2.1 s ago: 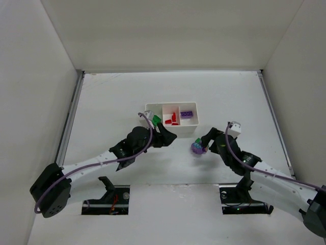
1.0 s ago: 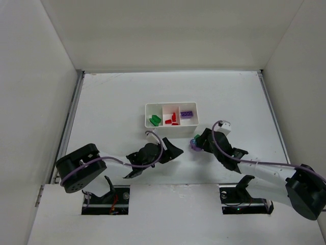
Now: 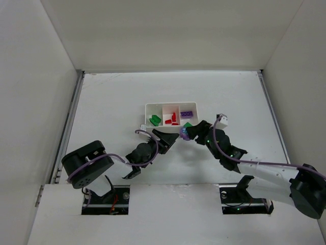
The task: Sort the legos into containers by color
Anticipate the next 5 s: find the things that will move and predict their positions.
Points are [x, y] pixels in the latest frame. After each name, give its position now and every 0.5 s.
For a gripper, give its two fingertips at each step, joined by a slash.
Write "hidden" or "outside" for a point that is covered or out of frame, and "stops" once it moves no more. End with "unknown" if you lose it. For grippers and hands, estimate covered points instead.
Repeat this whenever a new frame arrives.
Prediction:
rounded purple lego with blue print: [185, 134] [183, 134] [183, 133] [184, 132] [184, 133] [185, 127] [188, 115] [190, 115] [190, 117] [187, 124] [187, 124]
small green lego brick: [188, 126] [185, 126] [186, 125] [186, 124] [192, 117] [198, 116] [207, 116] [210, 117] [209, 118] [201, 121] [190, 122]
long green lego plate: hidden hidden hidden hidden [197, 116] [202, 117] [210, 117] [213, 118] [212, 118] [204, 121] [193, 122]
robot's left gripper: [175, 139]/[178, 134] [178, 136]/[181, 132] [180, 133]/[182, 130] [181, 133]/[183, 130] [181, 134]/[182, 131] [179, 129]/[180, 126] [186, 110]/[190, 109] [186, 115]/[191, 114] [184, 114]/[192, 113] [178, 117]/[186, 114] [180, 123]/[185, 118]
robot's right gripper: [187, 128]/[196, 131] [184, 129]/[192, 132] [185, 127]/[193, 130] [186, 125]/[194, 127] [190, 120]/[198, 122] [196, 116]/[204, 118] [208, 117]/[216, 120] [210, 119]/[218, 123] [209, 119]/[217, 123] [201, 122]/[208, 124] [190, 124]/[197, 125]

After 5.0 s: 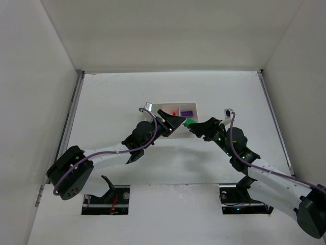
small green lego brick: [190, 122] [187, 122] [189, 120] [187, 121] [183, 122] [173, 125] [170, 133] [170, 136] [170, 136] [167, 132] [147, 117]
long green lego plate: [193, 122] [191, 123] [193, 121] [190, 122] [186, 123] [177, 127] [174, 134] [174, 137] [174, 137] [171, 133] [152, 117]
small purple lego brick: [192, 130] [191, 130] [191, 129] [189, 128] [186, 129] [177, 133] [174, 140] [174, 144] [164, 158] [147, 163] [140, 152]
robot's left gripper: [180, 123]/[185, 118] [181, 122]/[185, 117] [183, 124]/[187, 119] [185, 121]/[187, 119] [180, 123]/[182, 120] [172, 127]/[173, 125] [168, 133]/[168, 134] [169, 136]/[170, 136] [170, 136]/[170, 136] [168, 133]/[168, 134] [150, 115]/[150, 114]
robot's right gripper: [190, 124]/[197, 125] [188, 124]/[194, 125] [189, 122]/[194, 123] [187, 122]/[193, 123] [187, 121]/[194, 122] [186, 126]/[190, 127] [182, 132]/[184, 132] [173, 139]/[175, 138] [169, 142]/[170, 141] [169, 140]/[171, 138] [160, 150]/[167, 149]

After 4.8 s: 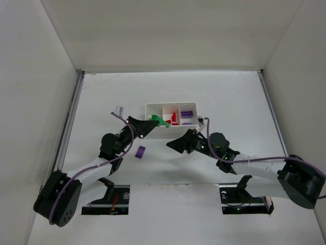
small green lego brick: [159, 121] [127, 109] [124, 115] [129, 119] [140, 114] [148, 114] [155, 118] [158, 123] [158, 126] [154, 130] [146, 124]
long green lego plate: [164, 122] [132, 108] [128, 113] [133, 117] [144, 114] [152, 114] [159, 119] [161, 124] [161, 127] [169, 115] [161, 111]
small purple lego brick: [140, 152] [139, 153] hidden hidden hidden [186, 120] [186, 117] hidden hidden hidden hidden
robot's left gripper: [158, 121]/[158, 121] [126, 111]/[127, 109] [121, 117]/[122, 114] [127, 121]/[129, 118] [137, 113]/[139, 111] [146, 115]/[148, 113] [154, 118]/[155, 117] [157, 123]/[157, 122] [157, 125]/[158, 125] [154, 128]/[154, 127] [142, 120]/[143, 119]
robot's right gripper: [167, 144]/[171, 143] [136, 150]/[149, 147] [139, 149]/[147, 147] [161, 137]/[168, 136] [185, 112]/[192, 112] [184, 110]/[196, 110] [175, 109]/[186, 106] [163, 131]/[166, 126] [161, 132]/[161, 131] [168, 121]/[170, 120] [155, 114]/[159, 115]

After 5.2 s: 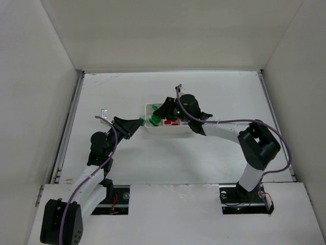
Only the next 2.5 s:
small green lego brick: [143, 121] [148, 116] [154, 111] hidden [152, 114] [152, 114]
long green lego plate: [156, 109] [156, 115] [155, 120] stops
robot's left gripper: [141, 121]/[142, 119] [140, 123]/[141, 121] [150, 113]/[153, 111] [149, 109]/[157, 107] [144, 107]/[161, 104] [117, 129]/[134, 119]
robot's right gripper: [154, 113]/[158, 114] [152, 111]/[160, 113] [177, 113]/[184, 113] [185, 117]/[193, 118] [192, 115]/[197, 116] [212, 111]/[219, 115]

